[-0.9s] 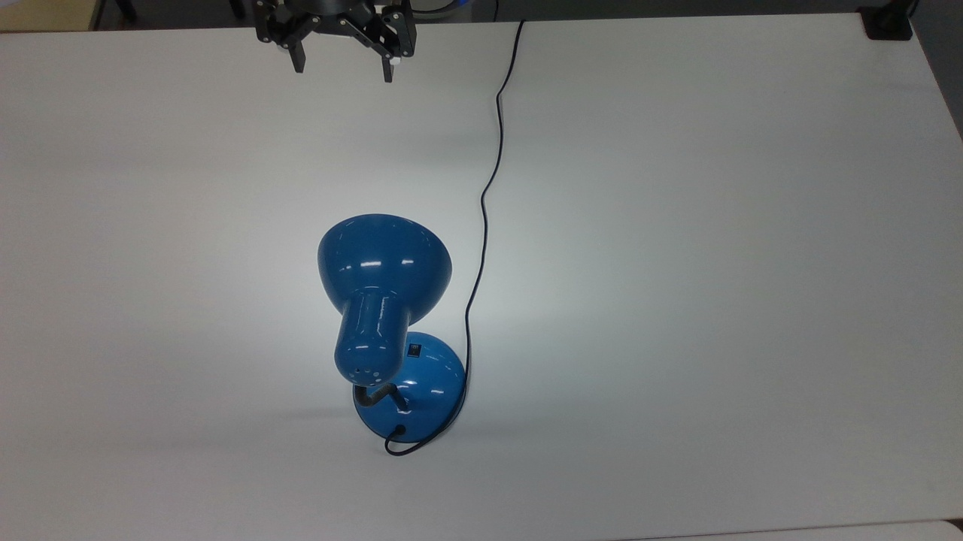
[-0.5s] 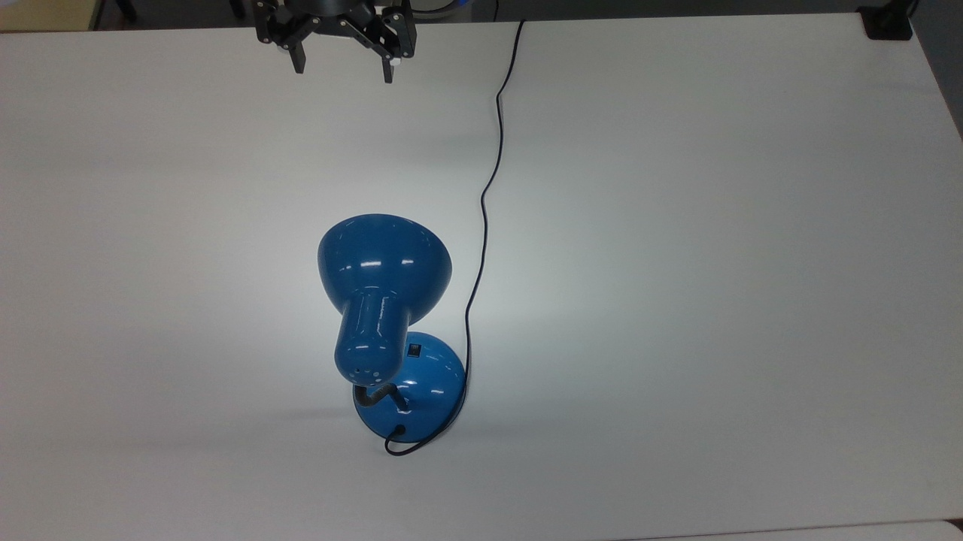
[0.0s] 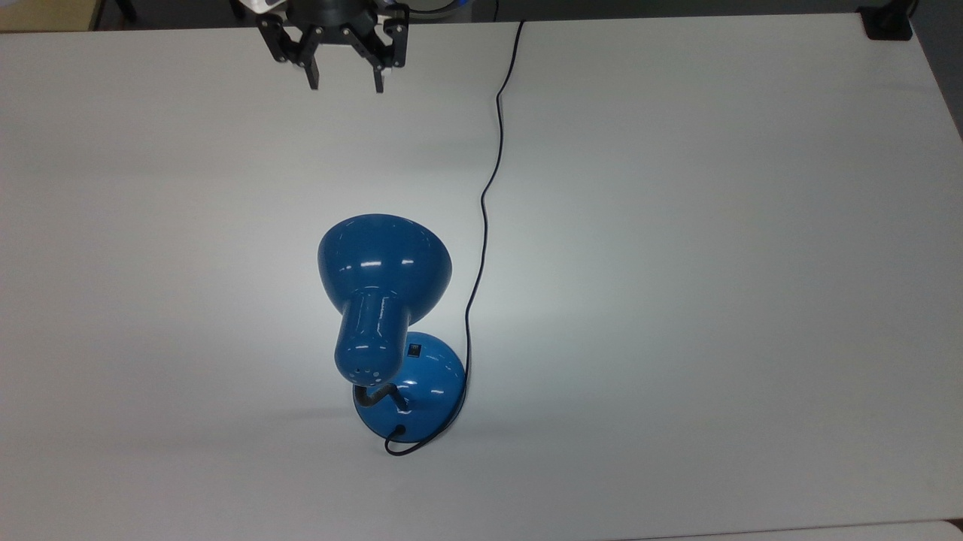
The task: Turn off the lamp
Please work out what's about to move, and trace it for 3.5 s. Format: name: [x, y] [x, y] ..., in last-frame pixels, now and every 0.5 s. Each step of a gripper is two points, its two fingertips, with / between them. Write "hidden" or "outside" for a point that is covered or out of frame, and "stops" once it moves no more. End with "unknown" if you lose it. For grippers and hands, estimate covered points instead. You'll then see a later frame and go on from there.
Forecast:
black robot gripper: [315, 89]/[379, 92] [366, 219]/[378, 219] [379, 308]/[387, 308] [406, 347]/[413, 348] [411, 353]/[418, 354] [409, 345]/[416, 346] [391, 272]/[403, 273] [340, 78]/[393, 77]

